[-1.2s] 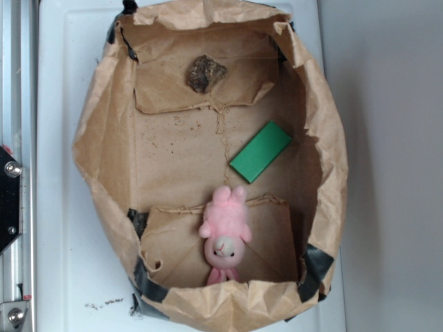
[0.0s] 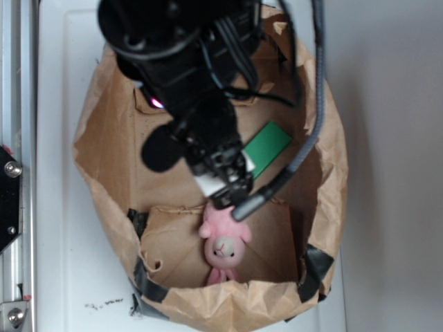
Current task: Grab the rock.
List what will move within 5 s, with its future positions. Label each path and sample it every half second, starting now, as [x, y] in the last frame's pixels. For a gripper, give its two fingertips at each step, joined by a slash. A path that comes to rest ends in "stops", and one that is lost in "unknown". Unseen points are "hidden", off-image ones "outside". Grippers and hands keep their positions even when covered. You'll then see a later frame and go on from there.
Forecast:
black robot gripper: [163, 112]/[223, 90] [159, 106]/[219, 92] [155, 99]/[216, 94] [152, 94]/[213, 95] [152, 94]/[213, 95] [178, 92]/[237, 106] [206, 87]/[262, 104] [200, 83]/[254, 99] [193, 78]/[247, 93] [193, 74]/[246, 89] [186, 70]/[237, 84]

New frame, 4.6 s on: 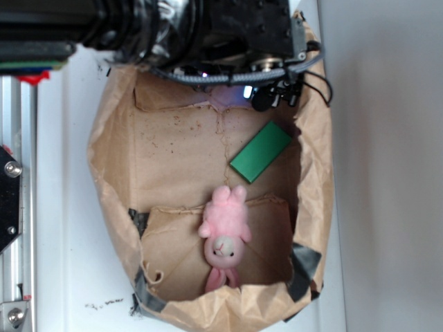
black robot gripper: [194, 73]/[246, 89] [184, 69]/[235, 83] [181, 66]/[230, 80] [185, 68]/[227, 79] [189, 70]/[224, 79] [187, 73]/[218, 72] [176, 76]/[208, 65] [147, 85]/[183, 73] [120, 115]/[160, 102] [124, 146]/[167, 133] [147, 155]/[191, 144]

